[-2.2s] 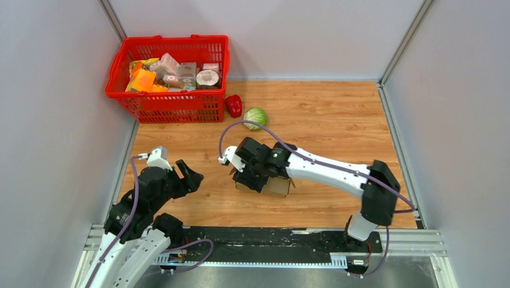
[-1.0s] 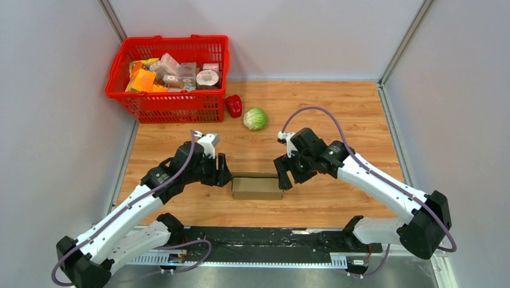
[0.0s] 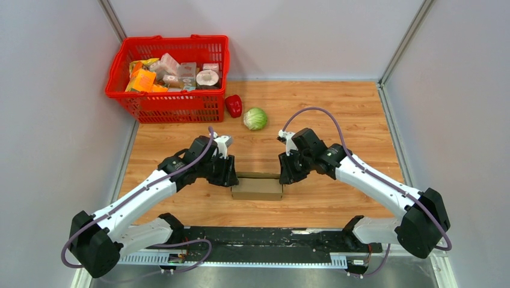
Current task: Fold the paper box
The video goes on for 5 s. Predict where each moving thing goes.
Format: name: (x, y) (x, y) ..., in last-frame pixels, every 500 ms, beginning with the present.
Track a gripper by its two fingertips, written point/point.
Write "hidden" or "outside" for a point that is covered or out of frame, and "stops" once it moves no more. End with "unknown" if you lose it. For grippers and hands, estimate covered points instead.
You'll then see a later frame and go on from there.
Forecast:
robot's left gripper: (230, 181)/(238, 183) (231, 181)/(237, 182) (229, 184)/(233, 185) (229, 185)/(230, 186) (228, 185)/(229, 186) (227, 186)/(228, 186) (225, 185)/(225, 185) (225, 186)/(225, 186) (223, 187)/(226, 187) (215, 179)/(223, 181) (230, 178)/(232, 179)
robot's right gripper: (280, 182)/(284, 180) (279, 184)/(282, 183) (278, 183)/(280, 183) (275, 187)/(289, 182) (272, 168)/(288, 183) (269, 170)/(278, 192) (267, 171)/(276, 193) (266, 174)/(276, 195) (264, 175)/(271, 192) (263, 177)/(268, 190) (264, 180)/(268, 188)

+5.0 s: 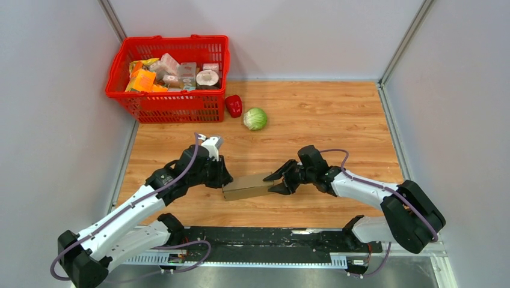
brown cardboard box: (249, 186) (248, 187) (247, 185) (247, 183) (249, 182) (252, 182) (252, 182) (258, 177) (285, 145) (291, 124) (285, 112)
robot's left gripper: (230, 178)/(232, 179) (228, 186)/(229, 186) (229, 186)/(229, 186) (230, 186)/(230, 186) (239, 194)/(240, 194) (244, 192)/(254, 196) (224, 175)/(237, 176) (244, 178)/(252, 178) (279, 144)/(286, 144) (281, 115)/(288, 113) (274, 102)/(281, 100)
robot's right gripper: (264, 180)/(268, 188) (264, 178)/(270, 189) (259, 176)/(267, 180) (259, 177)/(264, 180) (264, 178)/(269, 181) (282, 183)/(297, 187) (262, 183)/(273, 187) (261, 177)/(269, 181) (290, 135)/(299, 141) (293, 109)/(300, 113) (286, 102)/(293, 106)

